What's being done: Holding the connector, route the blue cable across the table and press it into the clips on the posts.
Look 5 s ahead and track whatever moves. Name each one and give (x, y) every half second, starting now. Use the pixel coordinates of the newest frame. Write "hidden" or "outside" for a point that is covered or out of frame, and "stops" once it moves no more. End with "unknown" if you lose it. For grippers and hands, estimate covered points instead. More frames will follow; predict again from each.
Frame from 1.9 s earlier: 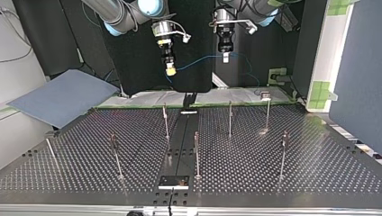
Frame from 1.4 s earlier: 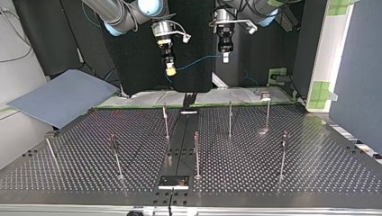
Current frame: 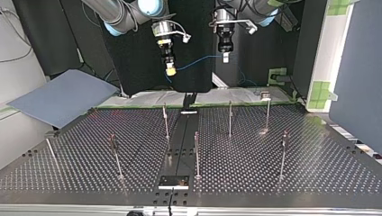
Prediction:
robot's right gripper: (172, 71) (172, 71) (172, 71) (172, 71) (172, 71) (172, 71) (172, 71) (172, 71) (172, 71) (177, 65) (175, 57)

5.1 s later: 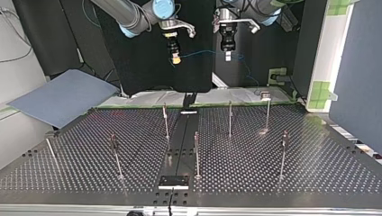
blue cable with connector: (227, 54) (232, 56) (239, 62) (244, 66) (250, 71) (255, 80) (261, 89) (269, 100) (277, 112) (285, 122) (287, 125)
robot's left gripper: (227, 60) (238, 62) (249, 68) (257, 74) (259, 74) (268, 86) (280, 96) (289, 106) (300, 117) (305, 131) (308, 138)
robot's right gripper: (176, 58) (183, 67) (192, 79) (197, 90) (207, 95) (216, 100) (218, 111) (227, 117) (234, 124) (241, 128) (245, 128)

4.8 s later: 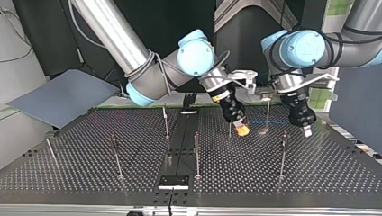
blue cable with connector: (286, 123) (287, 128) (287, 132) (286, 133) (284, 135) (283, 138) (281, 136) (278, 134) stops
robot's left gripper: (308, 135) (310, 141) (311, 149) (312, 155) (308, 155) (310, 155) (316, 153) (318, 140) (304, 121) (293, 116) (280, 125)
robot's right gripper: (244, 126) (245, 133) (245, 138) (242, 141) (235, 144) (229, 146) (227, 145) (226, 144) (225, 144) stops

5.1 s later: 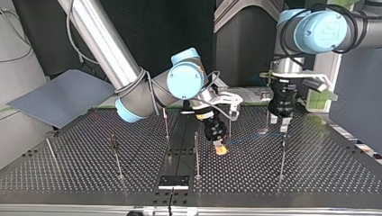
blue cable with connector: (276, 134) (276, 134) (275, 134) (275, 134) (275, 133) (274, 127) (272, 120) (271, 115) stops
robot's left gripper: (279, 127) (270, 132) (262, 144) (264, 146) (268, 145) (266, 135) (263, 122) (256, 106) (254, 106) (250, 107) (245, 108)
robot's right gripper: (223, 145) (222, 145) (222, 146) (222, 147) (224, 145) (224, 139) (220, 124) (215, 111) (214, 105) (214, 102) (212, 106)

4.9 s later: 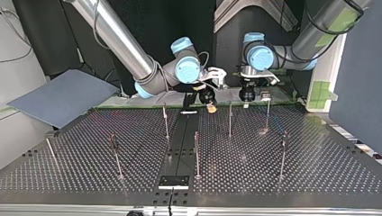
blue cable with connector: (269, 115) (268, 116) (267, 118) (266, 122) (266, 117) (266, 111) (265, 107) stops
robot's left gripper: (246, 107) (245, 111) (244, 117) (245, 126) (247, 120) (250, 110) (244, 101) (234, 88) (216, 93) (213, 103) (212, 109)
robot's right gripper: (213, 105) (211, 108) (205, 114) (199, 118) (199, 118) (199, 117) (199, 116) (197, 117) (194, 117) stops

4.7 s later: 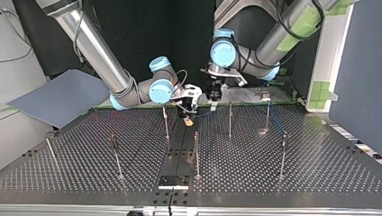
blue cable with connector: (263, 107) (263, 107) (263, 107) (262, 108) (262, 109) (262, 110) (261, 110) (259, 110) (257, 110) stops
robot's left gripper: (211, 106) (212, 112) (211, 115) (211, 114) (212, 114) (214, 113) (216, 115) (218, 120) (222, 128) (223, 136) (215, 136)
robot's right gripper: (191, 119) (191, 119) (191, 118) (192, 118) (192, 117) (190, 120) (186, 116) (183, 119) (177, 127) (174, 129) (172, 130)

